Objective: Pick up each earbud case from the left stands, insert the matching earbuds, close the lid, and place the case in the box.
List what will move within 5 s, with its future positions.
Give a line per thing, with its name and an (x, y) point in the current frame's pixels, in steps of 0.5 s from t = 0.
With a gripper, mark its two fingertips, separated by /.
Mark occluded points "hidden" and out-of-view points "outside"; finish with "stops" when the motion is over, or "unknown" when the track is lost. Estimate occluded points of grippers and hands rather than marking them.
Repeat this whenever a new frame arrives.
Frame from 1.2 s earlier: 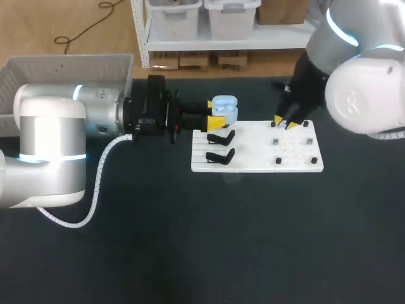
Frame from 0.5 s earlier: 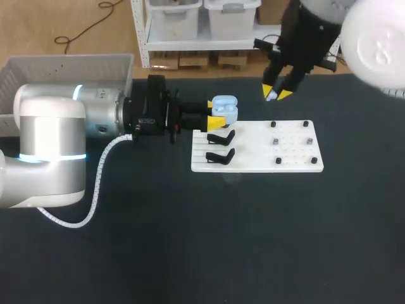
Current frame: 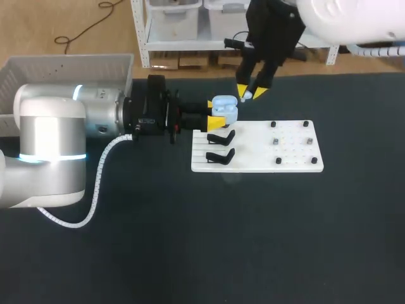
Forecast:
light blue earbud: (247, 96) (238, 100) (229, 103) (225, 102) (222, 101) (221, 102) (223, 103) (222, 104) (220, 105) (220, 107) (220, 109)
robot's right gripper: (244, 96)/(252, 97) (238, 96)/(246, 96) (225, 104)/(233, 103) (222, 105)/(229, 104) (217, 101)/(225, 99) (217, 103)/(224, 101) (219, 104)/(226, 102) (218, 104)/(225, 102) (216, 106)/(223, 104) (209, 107)/(225, 103) (215, 79)/(256, 78)

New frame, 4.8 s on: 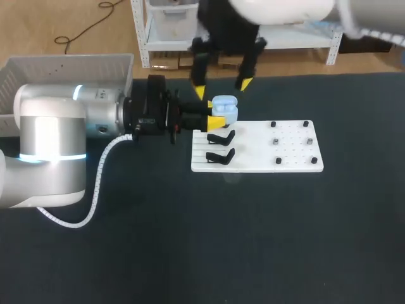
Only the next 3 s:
light blue earbud case: (225, 110) (225, 110) (225, 111) (225, 113) (225, 113) (217, 100) (168, 58)
robot's left gripper: (224, 111)/(224, 119) (224, 111)/(224, 119) (224, 111)/(224, 119) (224, 111)/(224, 119) (224, 111)/(224, 119) (217, 100)/(218, 107) (170, 57)/(173, 65)
robot's right gripper: (203, 97)/(238, 91) (228, 72)/(268, 80) (228, 90)/(268, 96) (228, 99)/(269, 103) (228, 78)/(269, 82) (248, 93)/(292, 92) (252, 100)/(297, 98)

